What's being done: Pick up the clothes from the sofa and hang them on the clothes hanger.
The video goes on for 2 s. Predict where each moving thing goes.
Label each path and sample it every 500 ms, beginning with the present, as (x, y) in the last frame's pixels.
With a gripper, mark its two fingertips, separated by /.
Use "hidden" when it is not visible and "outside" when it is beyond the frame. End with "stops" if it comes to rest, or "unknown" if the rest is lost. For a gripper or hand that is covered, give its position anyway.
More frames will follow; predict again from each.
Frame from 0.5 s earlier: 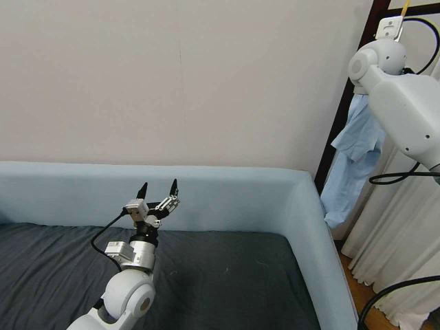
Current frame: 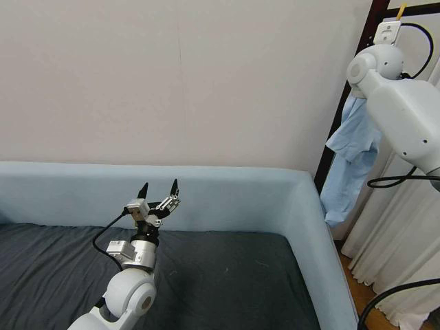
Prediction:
light blue shirt: (364, 129) (363, 128) (361, 126) (358, 125) (355, 124)
robot's left gripper: (148, 185)/(174, 181) (141, 192)/(168, 187) (127, 218)/(157, 212) (119, 261)/(151, 252) (123, 264)/(155, 255)
robot's right gripper: (380, 61)/(376, 61) (356, 68)/(333, 68) (309, 152)/(281, 158) (315, 224)/(285, 226) (324, 241)/(292, 240)

